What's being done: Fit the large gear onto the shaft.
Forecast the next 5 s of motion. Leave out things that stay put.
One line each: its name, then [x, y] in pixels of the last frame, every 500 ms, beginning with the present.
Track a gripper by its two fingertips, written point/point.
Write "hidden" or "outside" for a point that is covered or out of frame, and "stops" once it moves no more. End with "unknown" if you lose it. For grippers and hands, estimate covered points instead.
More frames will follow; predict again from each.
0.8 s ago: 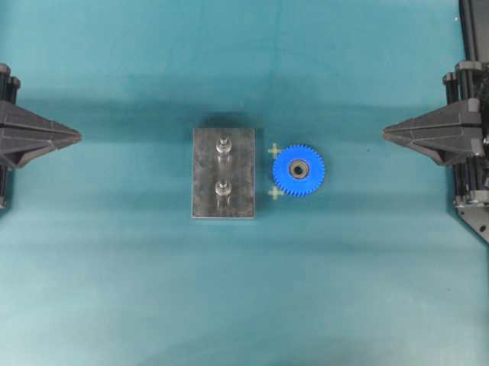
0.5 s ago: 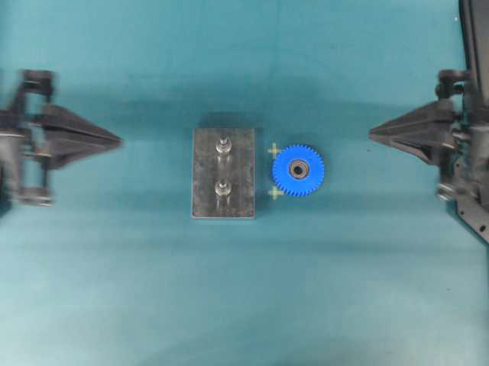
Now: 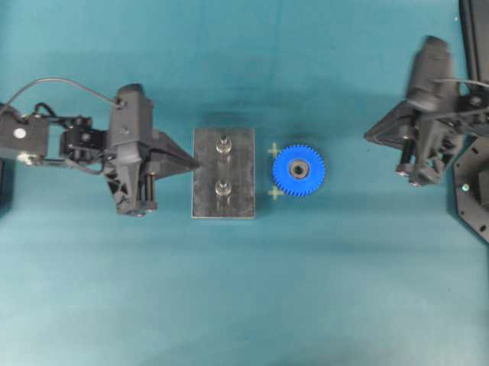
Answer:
large blue gear: [299, 170] [299, 170] [299, 170] [299, 170] [299, 170] [299, 170] [270, 153] [242, 139] [232, 139] [224, 138] [224, 141]
robot's left gripper: [204, 167]/[204, 169] [172, 168]/[172, 170] [137, 166]/[137, 168] [128, 165]/[128, 167] [124, 165]/[124, 167] [125, 165]/[124, 167] [124, 164]/[124, 166] [116, 161]/[116, 162] [106, 158]/[106, 160] stops
robot's right gripper: [367, 139]/[368, 138] [323, 152]/[324, 143] [295, 180]/[299, 143] [297, 174]/[301, 140] [297, 175]/[301, 141] [298, 170]/[303, 149] [280, 155]/[286, 133] [231, 131]/[239, 109] [221, 133]/[230, 112] [224, 133]/[233, 112] [227, 132]/[240, 98]

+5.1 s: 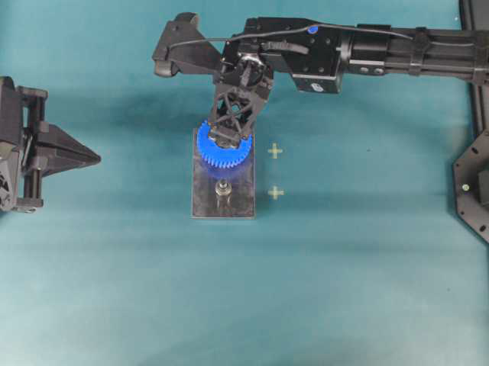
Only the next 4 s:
robot's left gripper: [104, 161]/[104, 162] [104, 161]/[104, 162] [104, 160]/[104, 162] [103, 161]/[103, 163] [102, 161]/[102, 162] [97, 157]/[97, 159] [96, 158]/[96, 160] [92, 155]/[92, 156] [92, 154]/[92, 156]
robot's right gripper: [227, 132]/[240, 98] [214, 161]/[224, 125] [206, 151]/[217, 115] [205, 136]/[216, 99] [260, 133]/[268, 103] [292, 149]/[300, 120] [305, 151]/[310, 128] [316, 168]/[318, 144] [329, 189]/[330, 166]

